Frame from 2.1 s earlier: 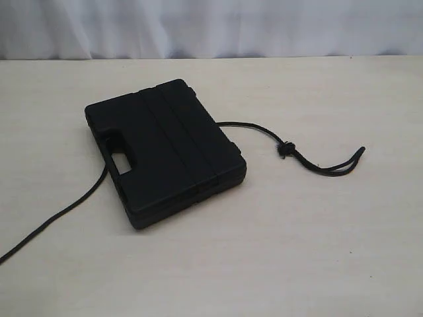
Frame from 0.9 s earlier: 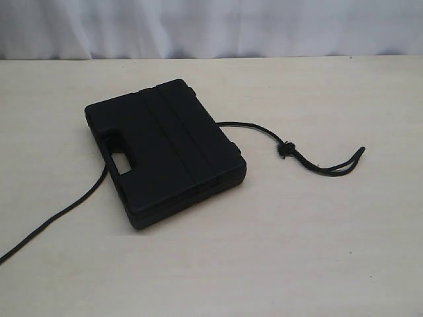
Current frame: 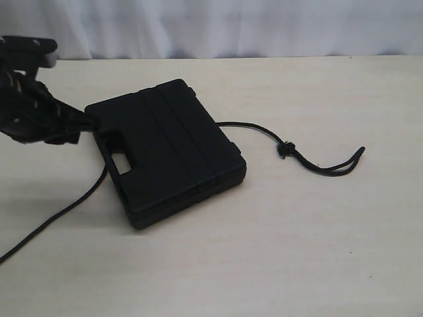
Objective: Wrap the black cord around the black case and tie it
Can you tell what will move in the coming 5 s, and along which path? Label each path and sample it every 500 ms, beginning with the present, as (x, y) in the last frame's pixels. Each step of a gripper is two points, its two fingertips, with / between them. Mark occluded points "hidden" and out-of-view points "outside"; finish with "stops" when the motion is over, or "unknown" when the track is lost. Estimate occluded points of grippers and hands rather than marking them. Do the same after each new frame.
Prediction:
black plastic case: (165, 153) (165, 153) (165, 156) (165, 158) (161, 148) (155, 136) (153, 134) (157, 130) (162, 123) (164, 119) (166, 118)
robot's left gripper: (62, 139)/(83, 141) (80, 157)/(115, 153) (91, 164)/(124, 158) (105, 160)/(119, 156) (109, 132)/(120, 130) (109, 101)/(122, 98) (108, 99)/(122, 97) (117, 95)/(130, 91) (128, 80)/(141, 75) (128, 81)/(141, 75) (129, 77)/(142, 72)
robot's right gripper: outside outside outside outside outside outside (274, 109)/(282, 103) (224, 112)/(260, 71) (148, 207)/(197, 155) (125, 180)/(177, 142) (131, 156)/(170, 130)

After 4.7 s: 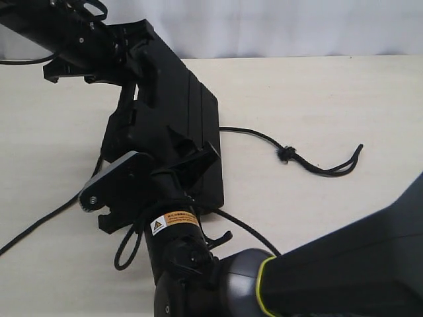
black plastic case: (165, 119) (167, 118) (178, 114) (192, 109) (198, 106) (200, 104) (201, 101) stops
robot's left gripper: (128, 80)/(141, 75) (130, 76)/(143, 71) (119, 28)/(146, 25) (45, 0)/(80, 6) (49, 110)/(80, 120) (98, 167)/(119, 190) (133, 172)/(149, 201) (144, 146)/(160, 173) (150, 151)/(171, 185) (150, 145)/(169, 184) (147, 148)/(172, 183)
robot's right gripper: (126, 159)/(174, 128) (131, 155)/(171, 130) (139, 143)/(183, 127) (158, 124)/(205, 121) (160, 121)/(206, 119) (167, 107)/(213, 109) (170, 101)/(215, 108) (170, 104)/(212, 115) stops

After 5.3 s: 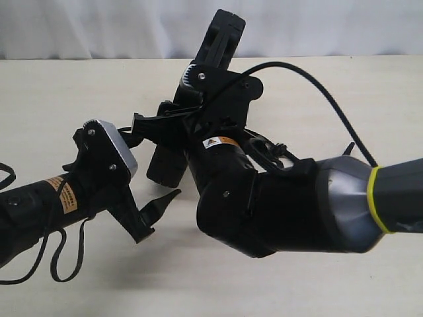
black plastic case: (198, 100) (198, 100) (199, 100) (201, 100) (203, 101) (205, 102) (217, 106) (214, 104) (207, 101) (204, 100) (201, 99)
robot's left gripper: (143, 143)/(177, 193) (152, 146)/(188, 193) (165, 127)/(200, 171) (168, 131)/(196, 165) (168, 131)/(193, 163) (168, 133)/(193, 164) (180, 133)/(204, 166) (175, 133)/(199, 164) (167, 141)/(190, 169) (152, 137)/(178, 159) (149, 135)/(175, 156)
robot's right gripper: (169, 105)/(212, 114) (169, 105)/(212, 114) (169, 105)/(212, 115) (175, 101)/(214, 115) (179, 103)/(215, 122) (179, 102)/(215, 123) (196, 102)/(234, 124) (192, 101)/(233, 123) (219, 40)/(304, 55) (381, 60)/(408, 64) (370, 109)/(374, 110)

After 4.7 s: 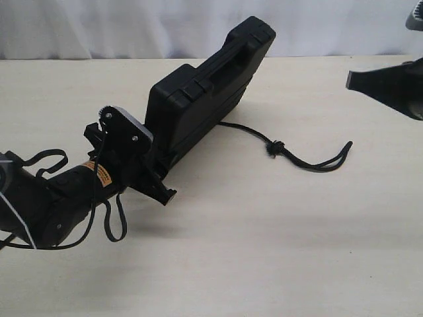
black plastic case: (202, 99) (201, 98) (199, 97) (198, 96) (198, 96) (198, 96) (198, 96) (198, 96) (204, 100) (209, 104) (218, 107)
black cord with knotted loop: (182, 154) (182, 153) (181, 152) (180, 152) (179, 152) (176, 150) (170, 145) (163, 143) (159, 141) (158, 139) (155, 137)
robot's left gripper: (150, 135)/(176, 157) (149, 135)/(175, 156) (146, 134)/(173, 154) (146, 134)/(173, 154) (146, 134)/(172, 155) (146, 134)/(172, 155) (146, 134)/(172, 155) (146, 134)/(173, 155) (151, 135)/(176, 158) (152, 136)/(176, 161) (163, 140)/(182, 170)
robot's right gripper: (397, 83)/(402, 84) (359, 128)/(362, 129) (312, 152)/(345, 166) (302, 153)/(324, 171) (303, 157)/(312, 165) (300, 136)/(303, 138) (308, 123)/(311, 123) (275, 128)/(278, 127) (264, 117)/(267, 116) (260, 102)/(262, 101) (254, 97)/(256, 97)

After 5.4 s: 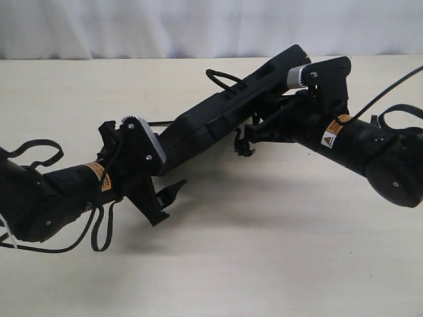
black plastic case: (225, 110) (225, 110) (225, 110) (225, 110) (224, 110) (223, 111) (222, 120) (217, 127) (218, 120) (217, 133) (213, 138)
black cord with knotted loop: (153, 135) (153, 135) (153, 135) (153, 135) (153, 135) (153, 135) (153, 133) (152, 130) (155, 127) (156, 128) (155, 130)
robot's left gripper: (158, 141)/(183, 184) (144, 141)/(172, 190) (126, 64)/(179, 105) (158, 15)/(212, 30) (208, 75)/(250, 74) (230, 80)/(235, 79) (233, 71)/(234, 71) (239, 46)/(240, 46) (273, 23)/(274, 22) (264, 34)/(265, 33) (255, 36)/(256, 36)
robot's right gripper: (254, 100)/(256, 99) (254, 100)/(256, 99) (254, 100)/(256, 99) (254, 101)/(256, 100) (254, 101)/(256, 101) (246, 107)/(265, 104) (272, 125)/(309, 120) (276, 118)/(314, 106) (257, 130)/(292, 109) (240, 113)/(274, 94) (234, 119)/(253, 107)

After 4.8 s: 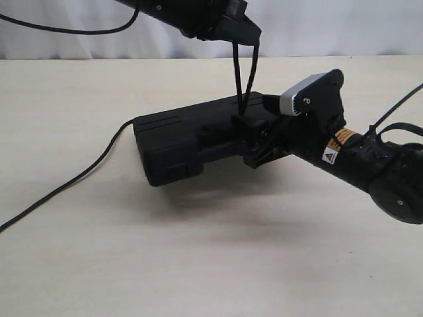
black plastic case: (214, 135) (212, 141) (210, 145) (209, 152) stops
black cord with knotted loop: (155, 129) (155, 132) (154, 133) (153, 135) (153, 135) (153, 135) (153, 135) (154, 132) (172, 119) (187, 113) (192, 118)
robot's left gripper: (257, 36)/(258, 36) (255, 44)/(256, 44) (254, 44)/(256, 44) (216, 44)/(239, 54) (79, 72)/(98, 94) (78, 144)/(96, 162) (82, 153)/(98, 170) (89, 169)/(90, 170) (110, 82)/(112, 82) (157, 32)/(158, 31) (159, 70)/(178, 72)
robot's right gripper: (233, 118)/(262, 101) (235, 122)/(248, 114) (223, 121)/(233, 115) (234, 134)/(237, 132) (235, 134)/(238, 132) (235, 134)/(238, 133) (235, 134)/(238, 133) (236, 136)/(238, 134) stops

